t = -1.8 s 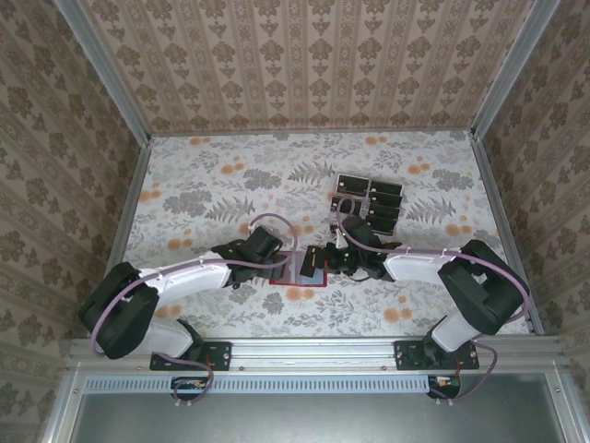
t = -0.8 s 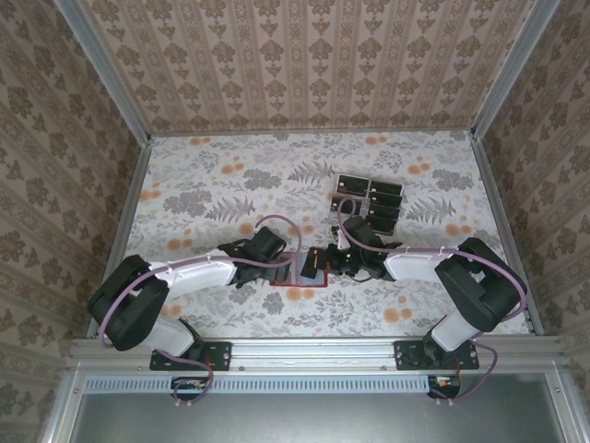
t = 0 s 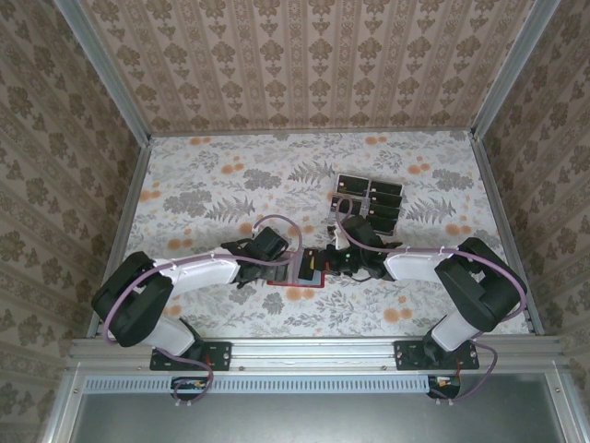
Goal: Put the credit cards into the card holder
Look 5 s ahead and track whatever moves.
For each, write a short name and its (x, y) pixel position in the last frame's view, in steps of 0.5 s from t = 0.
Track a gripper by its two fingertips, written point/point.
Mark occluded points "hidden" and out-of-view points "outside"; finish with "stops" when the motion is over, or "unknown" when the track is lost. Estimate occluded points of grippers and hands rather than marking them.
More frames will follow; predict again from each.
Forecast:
black credit card: (308, 264) (302, 265) (301, 266) (301, 267) (300, 269) (297, 270) (296, 270) (296, 269) stops
robot's right gripper: (312, 265)/(312, 265) (306, 266)/(306, 266) (304, 267)/(304, 267) (305, 269)/(306, 269) (304, 273)/(305, 273) (302, 272)/(303, 272) (302, 271)/(302, 271) (301, 270)/(302, 270) stops

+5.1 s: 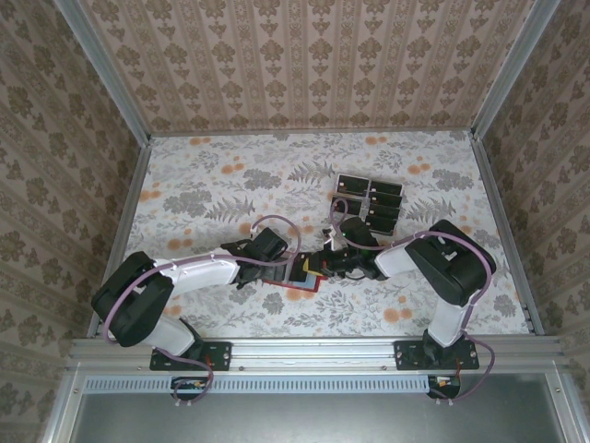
black credit card: (300, 268) (302, 270) (315, 269) (315, 269) (315, 268) (314, 267) (306, 264) (302, 268) stops
robot's left gripper: (245, 261)/(277, 267) (245, 261)/(276, 267) (245, 266)/(276, 272) (258, 262)/(289, 270) (249, 273)/(280, 282) (244, 271)/(275, 279) stops
robot's right gripper: (304, 268)/(304, 268) (308, 272)/(308, 272) (321, 270)/(322, 270) (321, 270)/(322, 270) (321, 270)/(322, 270) (320, 266)/(320, 266) (309, 267)/(310, 267) (306, 268)/(306, 269) stops

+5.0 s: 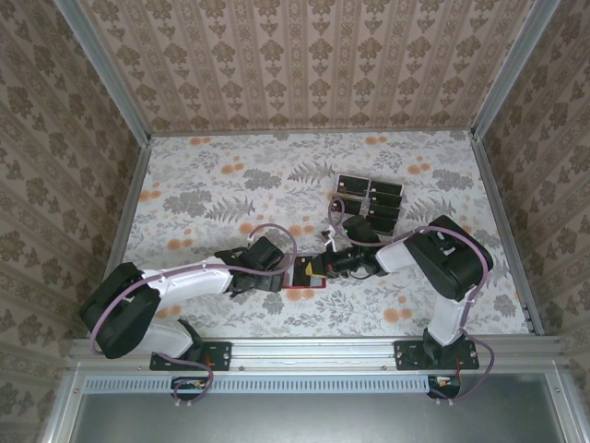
robot's left gripper: (242, 270)/(274, 277) (242, 270)/(274, 277) (243, 270)/(274, 277) (243, 270)/(274, 277) (243, 270)/(274, 277) (243, 270)/(274, 277) (243, 270)/(274, 277) (242, 269)/(273, 275) (231, 260)/(264, 262) (230, 264)/(261, 266) (232, 266)/(264, 269)

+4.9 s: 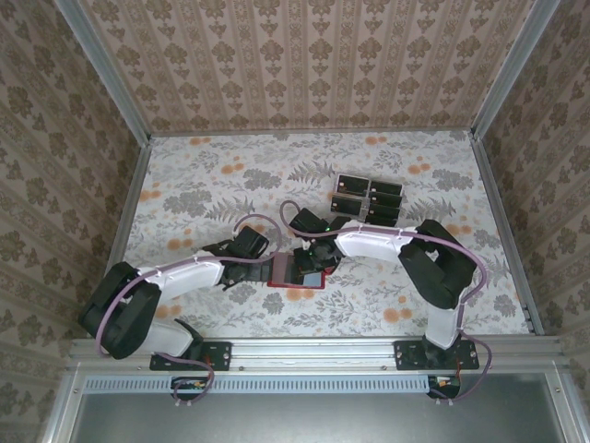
robot's right gripper: (304, 270)/(305, 269) (294, 269)/(295, 268) (286, 265)/(287, 265) (299, 272)/(300, 272) (301, 272)/(302, 271) (298, 270)/(298, 269) (291, 268)/(292, 267) (292, 263)/(292, 263) (303, 268)/(304, 268) stops

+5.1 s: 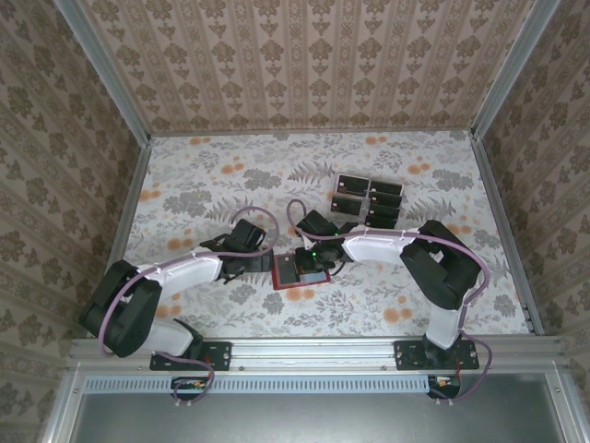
robot's left gripper: (234, 258)/(265, 258) (235, 259)/(266, 259) (235, 259)/(266, 259) (235, 259)/(266, 259) (225, 258)/(257, 257) (228, 259)/(259, 259) (234, 261)/(266, 262) (236, 264)/(267, 267) (251, 268)/(282, 274) (260, 266)/(291, 274) (260, 271)/(290, 279)
robot's right gripper: (299, 269)/(300, 269) (298, 269)/(298, 269) (292, 270)/(292, 270) (288, 272)/(289, 272) (291, 262)/(292, 262) (301, 271)/(313, 271) (298, 263)/(311, 261) (288, 267)/(300, 265) stops

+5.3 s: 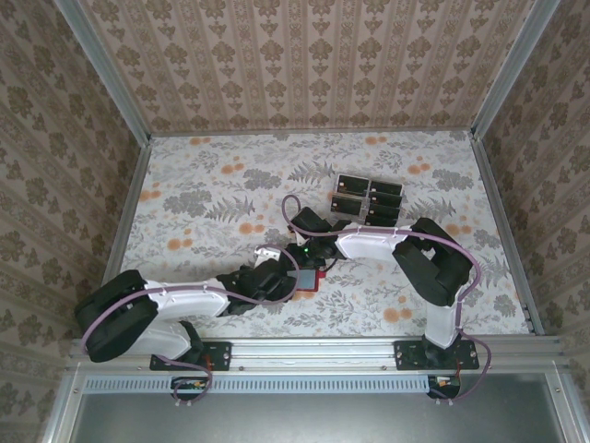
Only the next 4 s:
robot's left gripper: (257, 272)/(288, 280) (257, 272)/(288, 278) (257, 272)/(288, 278) (256, 271)/(287, 278) (239, 260)/(272, 261) (230, 267)/(262, 266) (245, 266)/(276, 269) (251, 271)/(282, 277) (249, 271)/(280, 275)

